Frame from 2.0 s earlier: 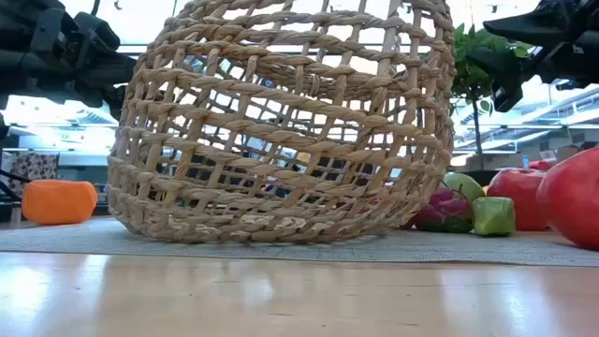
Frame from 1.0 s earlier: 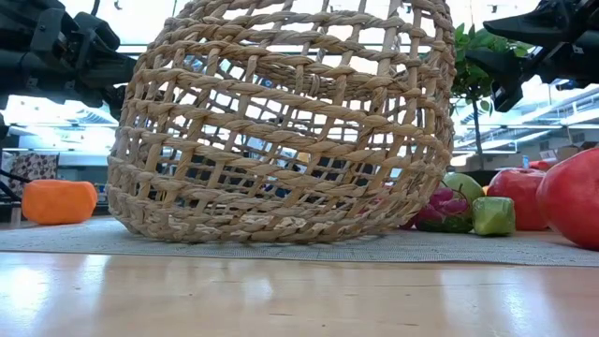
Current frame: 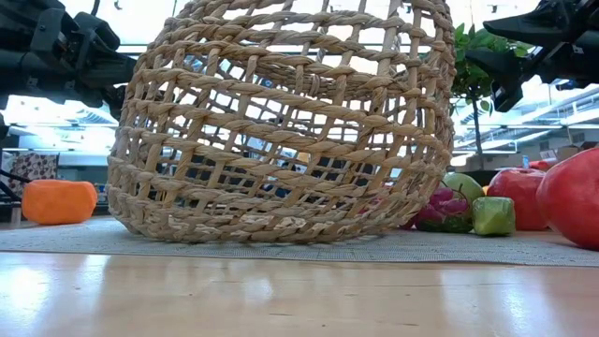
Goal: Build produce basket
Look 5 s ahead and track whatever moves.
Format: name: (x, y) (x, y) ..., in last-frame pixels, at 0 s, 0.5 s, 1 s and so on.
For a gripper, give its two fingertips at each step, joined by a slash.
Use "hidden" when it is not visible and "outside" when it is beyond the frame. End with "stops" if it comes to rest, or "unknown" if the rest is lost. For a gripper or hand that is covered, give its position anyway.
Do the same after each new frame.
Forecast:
robot's right gripper: (481, 29)/(464, 55) (481, 29)/(464, 55) (481, 30)/(464, 54) (474, 34)/(460, 57) (466, 56)/(464, 75) (490, 67)/(491, 83) (542, 98)/(542, 122) (539, 93)/(538, 111) (573, 90)/(559, 114) (578, 47)/(554, 83) outside/(553, 79)

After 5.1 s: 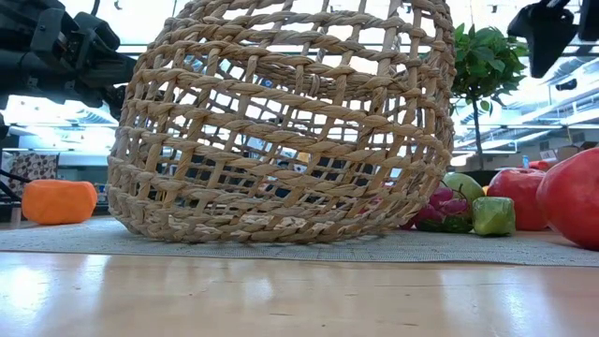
red tomato: (586, 198) (586, 198) (590, 197) (591, 198) (588, 181) (573, 95) (482, 0) hidden hidden hidden hidden
robot's right gripper: (594, 38)/(541, 76) outside/(551, 128) outside/(571, 193) outside/(577, 209) outside/(580, 209) outside/(552, 113) outside outside outside outside outside

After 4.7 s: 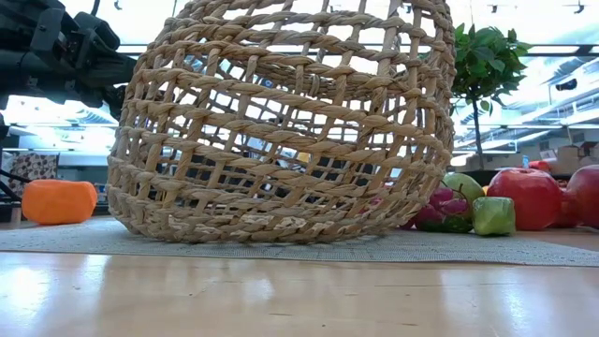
red tomato: hidden hidden hidden (325, 8) (320, 10) (319, 10) (319, 17) (319, 35) (318, 52) (333, 89) (345, 147)
robot's right gripper: outside outside outside (317, 1)/(325, 18) outside/(324, 35) outside/(313, 26) outside/(325, 37) (314, 11)/(327, 64) (302, 20)/(316, 60) (326, 84)/(330, 107) (344, 105)/(342, 129)

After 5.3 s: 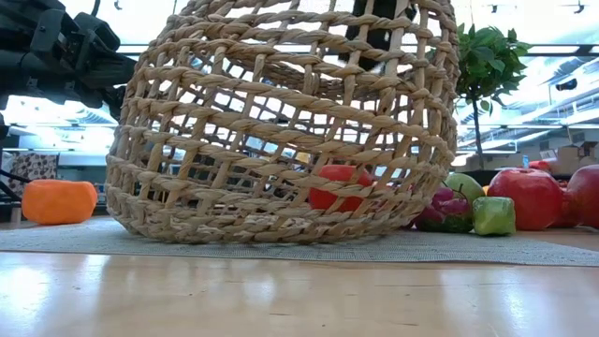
light green gourd: (493, 216) (493, 216) (493, 216) (493, 216) (494, 216) (494, 216) (496, 181) (499, 118) (476, 27) hidden hidden
robot's right gripper: (345, 56)/(346, 83) outside/(399, 12) outside/(471, 37) (524, 73)/(499, 106) (530, 180)/(477, 171) (520, 225)/(471, 212) (518, 231)/(489, 224) (508, 132)/(485, 138) outside/(450, 19) outside outside

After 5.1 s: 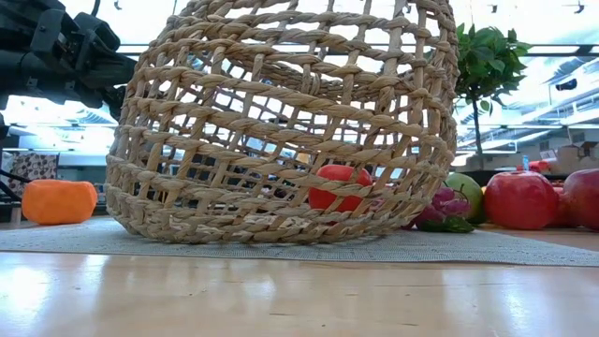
light green gourd: hidden hidden hidden hidden hidden hidden (374, 2) (367, 1) (358, 0) hidden hidden
robot's right gripper: outside outside outside outside outside outside outside (348, 13)/outside outside outside outside

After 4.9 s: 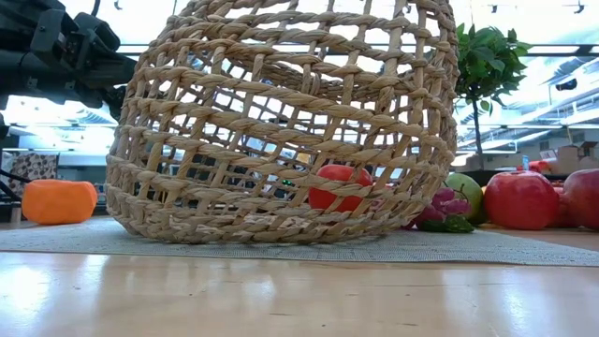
red tomato: (340, 190) (340, 190) (341, 189) (343, 188) (346, 186) (350, 185) stops
light green gourd: hidden hidden hidden (350, 194) (347, 198) (343, 202) stops
robot's right gripper: outside outside (346, 87)/(333, 102) (362, 81)/(338, 110) outside/(360, 12) outside/(448, 14) (562, 53)/(525, 89) (566, 105)/(534, 123) (520, 164)/(505, 161) (506, 191)/(498, 185) (521, 213)/(509, 203)

